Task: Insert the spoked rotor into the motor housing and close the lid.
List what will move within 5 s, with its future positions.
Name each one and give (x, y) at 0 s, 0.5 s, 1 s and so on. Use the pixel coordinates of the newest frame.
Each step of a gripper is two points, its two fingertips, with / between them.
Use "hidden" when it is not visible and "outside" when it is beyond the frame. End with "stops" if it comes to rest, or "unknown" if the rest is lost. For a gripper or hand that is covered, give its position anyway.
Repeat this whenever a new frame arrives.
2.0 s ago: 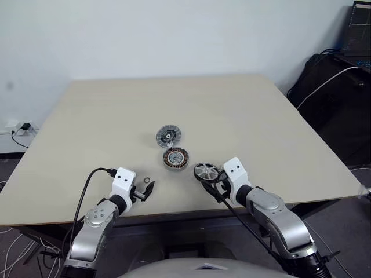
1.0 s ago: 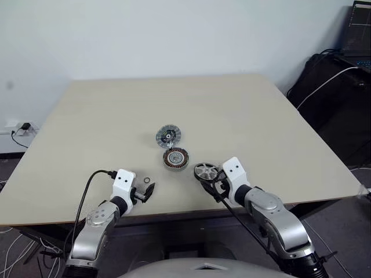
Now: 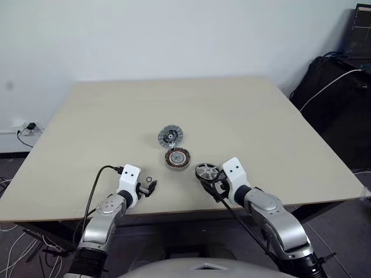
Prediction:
small metal ring: (149, 179) (158, 172) (169, 163) (179, 156) (178, 156) (177, 156) (176, 156) hidden hidden hidden hidden
spoked rotor: (208, 173) (208, 172) (208, 172) (208, 171) (208, 171) (208, 171) (206, 172) (203, 171) (201, 171) stops
motor housing with copper coils: (177, 159) (178, 159) (178, 158) (178, 158) (178, 158) (177, 158) (176, 158) (173, 158) (171, 158) stops
round gray motor lid: (170, 136) (171, 136) (171, 135) (171, 134) (170, 135) (170, 135) (169, 135) (166, 135) (164, 135) stops
left gripper: (157, 180)/(139, 178) (161, 172)/(156, 171) (172, 163)/(167, 162) (181, 155)/(177, 154) (180, 154)/(175, 152) (179, 152)/(173, 151) (165, 168)/(157, 168) (162, 178)/(155, 179) stops
right gripper: (199, 178)/(218, 169) (199, 178)/(218, 168) (199, 178)/(218, 168) (199, 178)/(218, 168) (198, 176)/(215, 167) (198, 175)/(213, 166) (186, 161)/(191, 155) (173, 154)/(177, 151) (168, 153)/(172, 150) (165, 155)/(169, 152) (162, 156)/(166, 153)

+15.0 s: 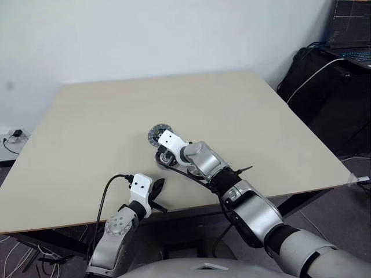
spoked rotor: (198, 170) (198, 170) (198, 170) (201, 170) (203, 170) (201, 170) (200, 170) (198, 168) (198, 167) (185, 145) (163, 149)
left gripper: (165, 178)/(158, 179) (165, 178)/(158, 179) (165, 178)/(158, 178) (168, 178)/(160, 179) (162, 169)/(155, 170) stops
right gripper: (162, 156)/(165, 153) (162, 156)/(165, 153) (165, 150)/(168, 147) (201, 153)/(205, 149) (219, 169)/(221, 166) (213, 171)/(212, 165) (210, 176)/(202, 163) (205, 173)/(202, 166) (205, 171)/(202, 166) (192, 151)/(189, 144) (169, 153)/(167, 147)

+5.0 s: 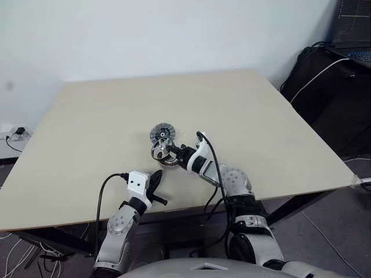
spoked rotor: (163, 149) (166, 149) (168, 152) (169, 153) (170, 155) (170, 155) (170, 155) (169, 155) (171, 155) stops
round gray motor lid: (162, 134) (162, 134) (162, 134) (162, 134) (161, 135) (161, 135) (161, 135) (161, 135) (162, 134) (162, 134) (171, 133)
right gripper: (169, 153)/(167, 147) (172, 153)/(169, 147) (174, 156)/(171, 149) (175, 153)/(172, 147) (184, 148)/(186, 144) (171, 150)/(174, 146) (166, 153)/(169, 149) (173, 155)/(176, 151) (171, 160)/(171, 153) (170, 163)/(171, 151) (169, 165)/(170, 145)

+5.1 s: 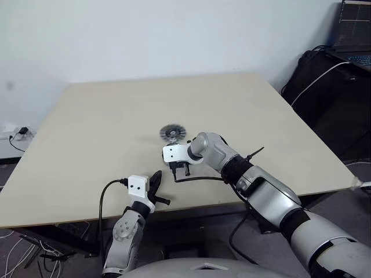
spoked rotor: (173, 153) (177, 155) (188, 165) (188, 174) (188, 174) (188, 173) (191, 168) (192, 167) (188, 170) (182, 171) (183, 171)
motor housing with copper coils: (173, 156) (177, 158) (188, 167) (188, 176) (188, 176) (188, 175) (191, 171) (192, 170) (188, 172) (182, 173) (183, 173)
round gray motor lid: (173, 133) (178, 133) (195, 143) (197, 151) (197, 151) (198, 151) (207, 151) (213, 153) (211, 156) (205, 156) (204, 163)
right gripper: (169, 165)/(170, 144) (173, 167)/(175, 146) (182, 175)/(189, 157) (177, 177)/(187, 165) (186, 180)/(190, 166) (194, 184)/(194, 166) (192, 184)/(193, 164) (188, 180)/(191, 162) (182, 180)/(186, 162) (173, 174)/(178, 163) (155, 144)/(158, 137)

